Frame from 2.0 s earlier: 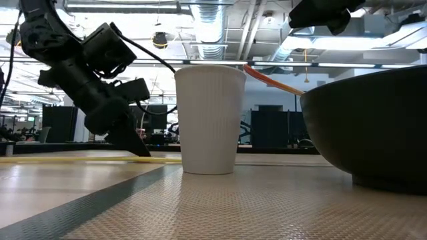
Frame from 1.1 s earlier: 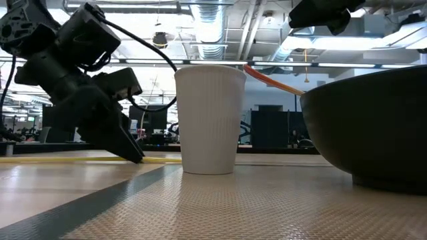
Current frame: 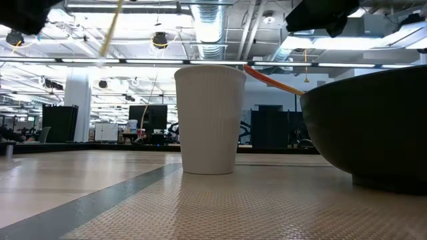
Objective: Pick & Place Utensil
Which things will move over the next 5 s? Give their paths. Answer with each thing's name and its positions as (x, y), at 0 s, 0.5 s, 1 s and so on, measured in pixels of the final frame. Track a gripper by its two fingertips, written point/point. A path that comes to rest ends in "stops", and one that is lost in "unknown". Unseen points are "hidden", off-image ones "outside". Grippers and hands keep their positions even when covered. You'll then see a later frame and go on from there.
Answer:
yellow straw: (113, 25) (189, 24) (220, 38) (231, 59) (239, 80) stops
robot's left gripper: outside outside outside outside outside (156, 9)/(155, 4) (128, 26)/(128, 26) (130, 36)/(130, 36) (132, 51)/(132, 51) (135, 64)/(135, 64) (124, 55)/(124, 55)
robot's right gripper: (287, 21)/(287, 28) (279, 34)/(281, 39) (279, 32)/(281, 38) (279, 32)/(281, 38) (279, 32)/(281, 38) (281, 26)/(282, 31) (300, 29)/(300, 35) (323, 35)/(319, 41) (342, 48)/(335, 53) (352, 50)/(343, 55) (353, 60)/(344, 65)

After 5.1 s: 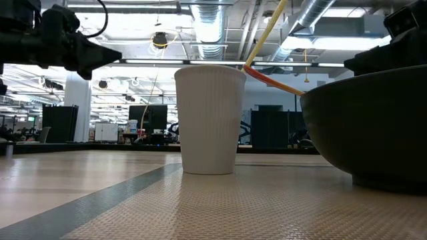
robot's left gripper: (122, 55)/(122, 55) (111, 71)/(110, 71) (114, 65)/(114, 65) stops

